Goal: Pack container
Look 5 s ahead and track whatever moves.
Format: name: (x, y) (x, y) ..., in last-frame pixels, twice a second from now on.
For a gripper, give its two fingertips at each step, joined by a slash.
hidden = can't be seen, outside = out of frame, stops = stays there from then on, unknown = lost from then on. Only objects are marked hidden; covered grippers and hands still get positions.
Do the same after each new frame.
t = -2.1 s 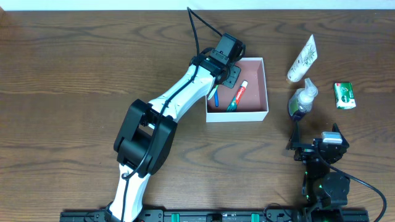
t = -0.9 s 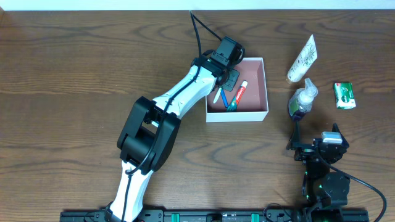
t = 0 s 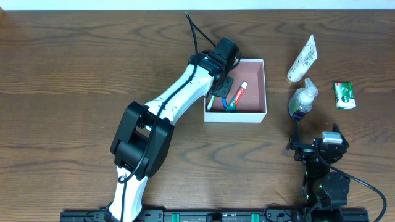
green and white toothbrush: (218, 90) (219, 92) (220, 93) (220, 93) (220, 93) (220, 93) (220, 93) (217, 92) (214, 91) (210, 91) (206, 90)
blue razor: (221, 94) (221, 94) (221, 94) (221, 94) (221, 94) (221, 94) (221, 94) (219, 94) (217, 94) (214, 94) (209, 94)
Colgate toothpaste tube: (236, 97) (236, 97) (236, 97) (236, 97) (236, 97) (236, 97) (236, 97) (232, 98) (227, 98) (223, 98) (220, 97)
robot's left gripper: (218, 86)/(219, 87) (216, 87)/(222, 90) (224, 75)/(232, 79) (240, 73)/(240, 73) (246, 87)/(247, 88) (245, 95)/(246, 95) (246, 95)/(246, 96) (240, 93)/(241, 93) (232, 93)/(233, 94) (229, 92)/(230, 92) (223, 90)/(225, 90)

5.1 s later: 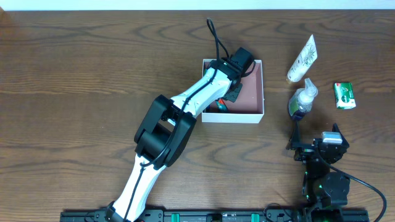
robot's left gripper: (223, 90)/(225, 90) (222, 83)/(227, 85) (206, 51)/(226, 57) (120, 42)/(155, 41) (60, 76)/(93, 63) (57, 79)/(89, 64) stops
robot's right gripper: (298, 122)/(333, 124) (298, 122)/(333, 124) (298, 122)/(333, 124) (298, 122)/(333, 124) (298, 122)/(333, 124) (298, 122)/(333, 124) (298, 122)/(333, 124) (294, 120)/(328, 121) (320, 121)/(362, 118) (355, 80)/outside (379, 29)/outside

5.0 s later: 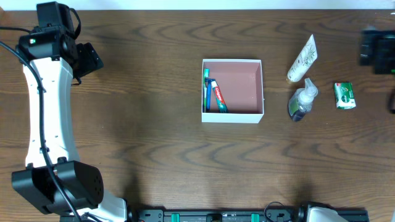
green soap packet: (344, 96) (344, 96) (344, 96) (344, 96) (344, 96) (344, 96) (344, 96) (344, 96) (344, 96) (343, 96) (320, 80)
robot's right gripper: (379, 29)/outside (372, 76)/outside (378, 80)/outside (370, 80)/outside (351, 85)/(380, 83) (329, 93)/(355, 91) (332, 95)/(358, 93) (329, 99)/(355, 99) (329, 100)/(353, 100) (336, 98)/(348, 99) (364, 63)/(378, 65)

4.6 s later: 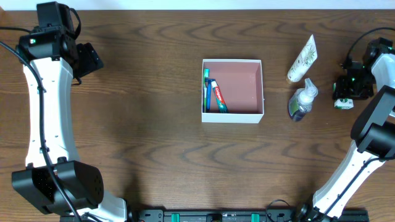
green soap packet: (343, 96) (315, 76) (286, 57) (257, 37) (247, 59) (237, 78) (233, 88) (231, 93) (231, 92) stops
robot's right gripper: (337, 98)/(348, 99) (374, 51)/(389, 54) (302, 13)/(318, 15) (251, 36)/(267, 38) (242, 67)/(257, 69) (231, 81)/(245, 83) (226, 90)/(240, 92) (221, 90)/(236, 91) (222, 88)/(237, 90) (221, 82)/(235, 86) (228, 69)/(244, 73)

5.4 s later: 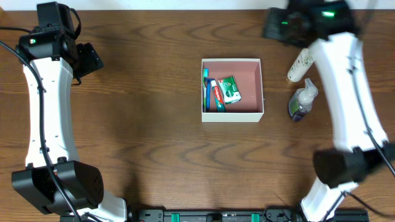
clear pump bottle with purple liquid: (302, 101) (302, 101) (302, 101) (302, 101) (302, 101) (302, 101) (302, 101) (301, 101) (299, 94) (290, 64) (272, 49)
robot's right gripper: (266, 28)/(288, 34) (307, 69)/(333, 73) (303, 99)/(329, 99) (301, 94)/(324, 92) (297, 94)/(317, 93) (299, 92)/(315, 91) (299, 93)/(315, 92) (303, 93)/(311, 93) (302, 91)/(310, 91) (295, 51)/(304, 50) (277, 38)/(286, 37)

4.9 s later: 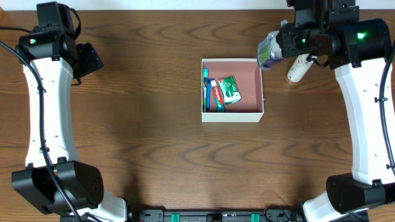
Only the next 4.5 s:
clear pump bottle with purple liquid: (274, 47) (263, 58) (253, 70) (254, 72) stops
robot's right gripper: (280, 38)/(289, 36) (264, 44)/(273, 43) (253, 55)/(261, 54) (253, 58)/(261, 57) (252, 58)/(260, 57) (249, 51)/(262, 50) (311, 23)/(332, 23) (328, 43)/(345, 45) (309, 46)/(325, 45) (302, 52)/(310, 52)

